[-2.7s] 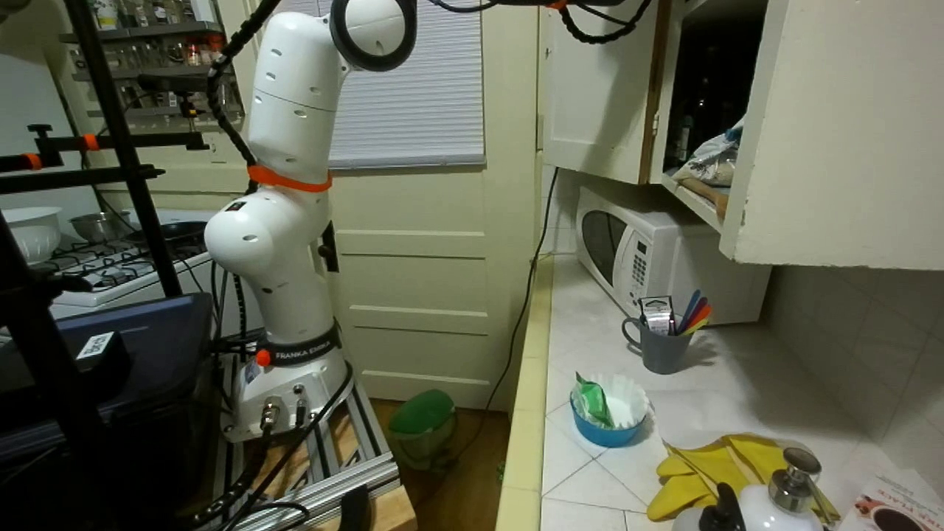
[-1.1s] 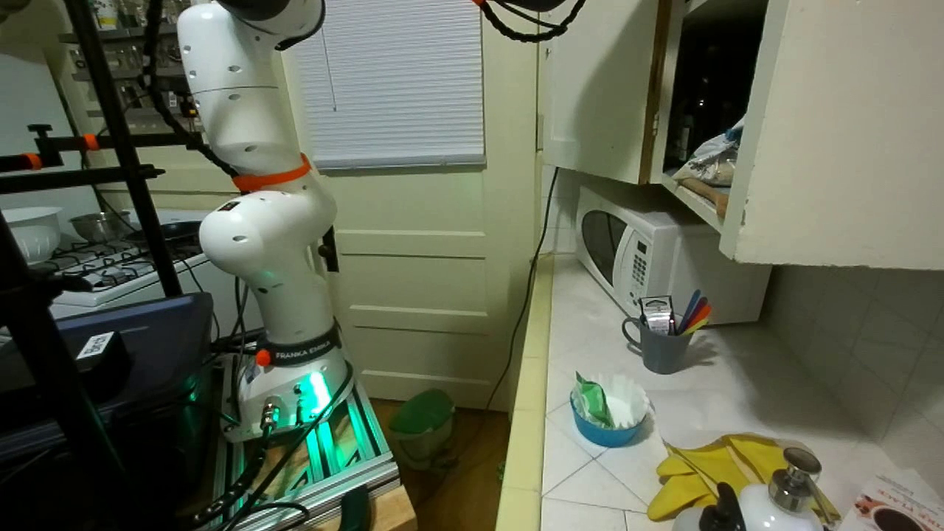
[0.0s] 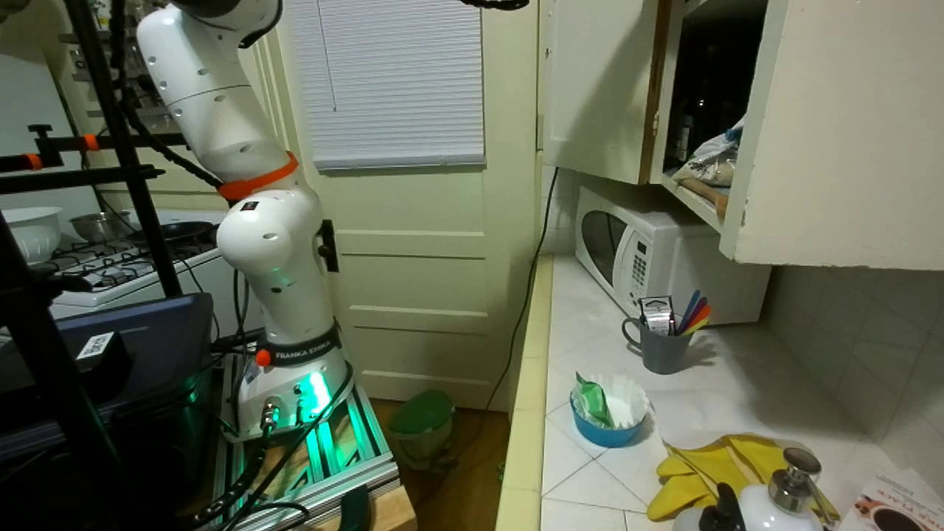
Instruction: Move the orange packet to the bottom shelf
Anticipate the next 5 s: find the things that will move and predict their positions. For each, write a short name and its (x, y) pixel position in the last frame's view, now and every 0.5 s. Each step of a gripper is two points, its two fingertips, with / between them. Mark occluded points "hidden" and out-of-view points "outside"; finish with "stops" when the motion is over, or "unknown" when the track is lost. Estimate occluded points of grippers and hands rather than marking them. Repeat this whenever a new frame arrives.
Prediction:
orange packet: hidden hidden (614, 6) (616, 47) (622, 72) (638, 89) (668, 97) (687, 79) (685, 90) (698, 84) (701, 89)
gripper: outside outside outside (610, 25)/(609, 25) (616, 57)/(615, 57) (625, 76)/(624, 76) (653, 86)/(652, 87) (670, 66)/(668, 67) (666, 82)/(664, 83) (681, 73)/(679, 74) (681, 81)/(680, 82)

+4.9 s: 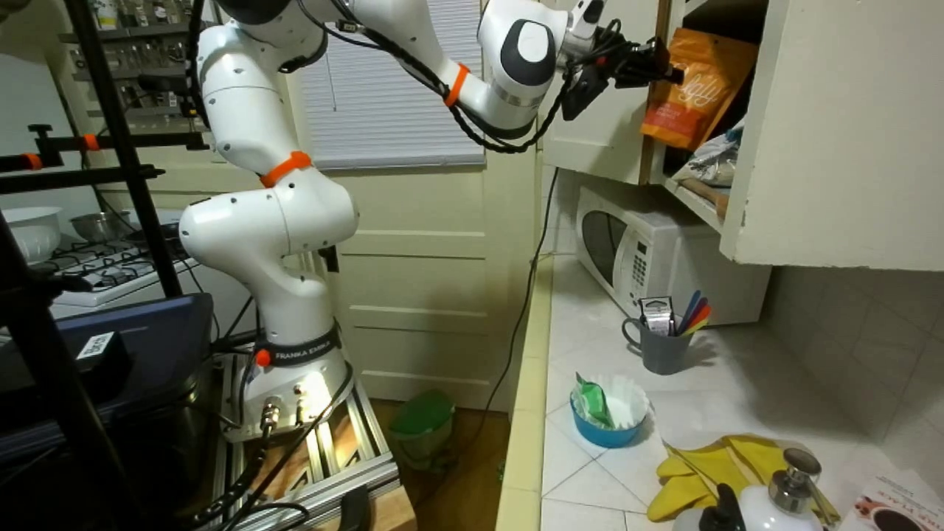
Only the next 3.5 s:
orange packet: (701, 89) (707, 96) (713, 103) (719, 110) (715, 121) stops
gripper: (680, 80)/(679, 81) (693, 87)/(692, 88) (702, 96)/(701, 97) (717, 100)/(712, 104) (727, 92)/(702, 108) (703, 99)/(669, 119) (683, 117)/(647, 137) (672, 73)/(641, 107)

